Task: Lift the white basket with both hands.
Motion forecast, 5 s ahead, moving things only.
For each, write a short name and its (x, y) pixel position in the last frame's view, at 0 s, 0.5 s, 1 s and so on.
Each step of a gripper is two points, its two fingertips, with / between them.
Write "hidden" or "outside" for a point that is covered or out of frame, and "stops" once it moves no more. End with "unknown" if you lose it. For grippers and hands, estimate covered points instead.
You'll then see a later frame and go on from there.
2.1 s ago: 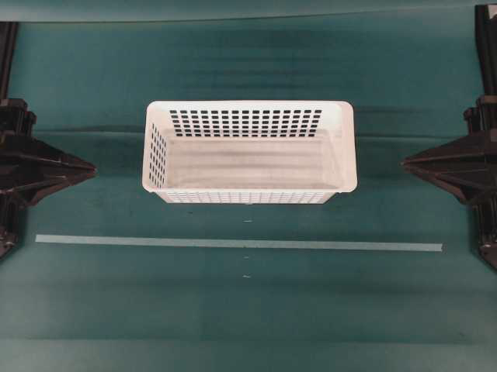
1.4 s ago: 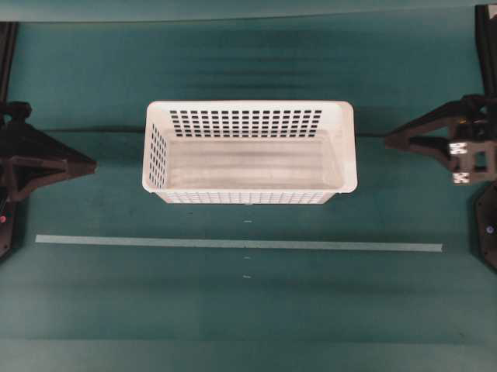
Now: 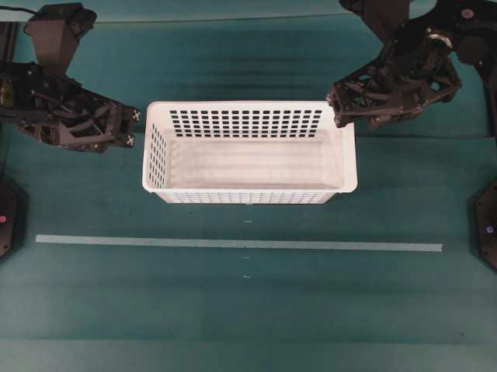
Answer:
white perforated basket: (249, 152) (249, 152) (249, 152) (249, 152) (249, 152) (249, 152) (249, 151) (248, 150) (249, 157) (251, 170) (251, 195)
robot's left gripper: (133, 137)/(134, 137) (119, 136)/(150, 139) (129, 137)/(174, 141) (140, 152)/(187, 156) (145, 158)/(191, 161) (153, 160)/(186, 162) (170, 161)/(176, 161) (168, 160)/(174, 161) (167, 161)/(173, 162) (167, 184)/(173, 184) (167, 204)/(173, 204)
robot's right gripper: (367, 122)/(368, 122) (341, 126)/(370, 119) (329, 133)/(380, 132) (308, 151)/(356, 152) (307, 155)/(354, 158) (323, 159)/(347, 160) (327, 157)/(335, 158) (327, 157)/(335, 158) (329, 158)/(337, 158) (331, 177)/(339, 177) (335, 207)/(343, 207)

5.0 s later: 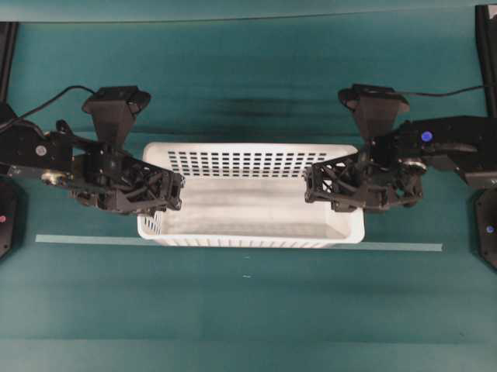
white perforated basket: (251, 195) (251, 215) (251, 224) stops
robot's left gripper: (167, 204)/(173, 204) (167, 225)/(173, 226) (166, 236)/(171, 237) (166, 239)/(172, 240) (165, 240)/(170, 241) (167, 236)/(173, 238) (148, 228)/(194, 239) (145, 228)/(190, 240) (128, 214)/(165, 226) (119, 197)/(134, 219) (97, 168)/(84, 215)
robot's right gripper: (335, 207)/(344, 207) (334, 225)/(343, 225) (333, 236)/(342, 236) (332, 238)/(340, 238) (328, 239)/(336, 238) (328, 239)/(336, 239) (308, 243)/(355, 240) (311, 234)/(359, 231) (316, 215)/(357, 210) (289, 215)/(306, 184) (318, 213)/(321, 168)

